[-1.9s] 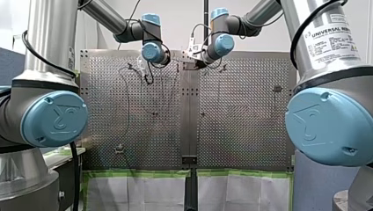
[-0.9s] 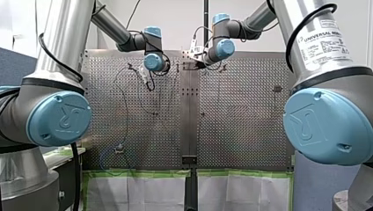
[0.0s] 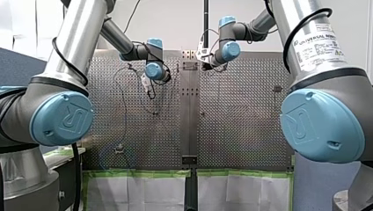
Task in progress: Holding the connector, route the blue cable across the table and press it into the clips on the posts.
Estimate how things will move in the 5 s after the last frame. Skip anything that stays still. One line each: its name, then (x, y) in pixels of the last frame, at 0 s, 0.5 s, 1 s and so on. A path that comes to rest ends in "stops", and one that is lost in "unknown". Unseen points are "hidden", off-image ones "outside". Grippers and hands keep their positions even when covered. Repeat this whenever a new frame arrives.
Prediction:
robot's left gripper: (168, 75) (168, 75) (170, 72) (176, 63) (187, 61) (187, 64) (190, 59) (191, 64) (192, 64) (193, 71) (192, 70)

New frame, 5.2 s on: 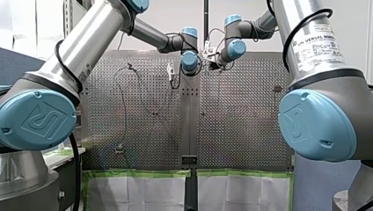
blue cable with connector: (149, 124) (149, 124) (149, 124) (149, 126) (151, 129) (152, 132) (152, 135) (151, 132) (151, 126) (153, 121) (154, 118)
robot's left gripper: (192, 70) (191, 71) (189, 69) (191, 73) (191, 81) (191, 93) (191, 110) (190, 120) (195, 120) (196, 116) (193, 114)
robot's right gripper: (211, 66) (211, 66) (210, 69) (211, 67) (214, 79) (216, 88) (218, 96) (219, 112) (222, 112) (225, 113) (227, 112)

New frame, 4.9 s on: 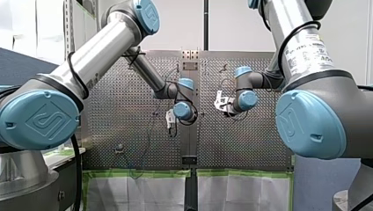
robot's left gripper: (193, 116) (191, 111) (191, 114) (191, 115) (200, 108) (214, 107) (217, 117) (222, 118) (222, 113) (220, 111) (222, 115)
robot's right gripper: (226, 113) (230, 110) (230, 110) (231, 110) (235, 107) (241, 107) stops

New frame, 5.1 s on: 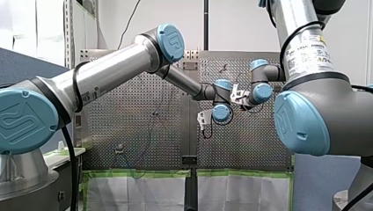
blue cable with connector: (156, 113) (157, 112) (158, 109) (161, 106) (162, 105) (163, 104) stops
robot's left gripper: (222, 115) (221, 113) (219, 102) (217, 89) (213, 65) (212, 69) (212, 74) (212, 72) (213, 75) (218, 77) (216, 65)
robot's right gripper: (243, 106) (243, 102) (242, 85) (241, 72) (240, 69) (240, 65) (241, 64) (244, 65) stops

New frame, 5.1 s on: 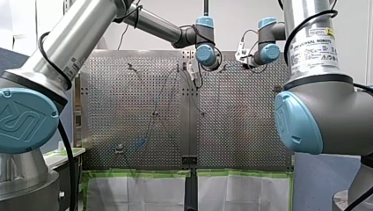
robot's left gripper: (215, 63) (208, 51) (200, 70) (197, 84) (195, 93) (192, 100) (188, 107) (183, 113) (176, 119) (168, 129) (166, 131)

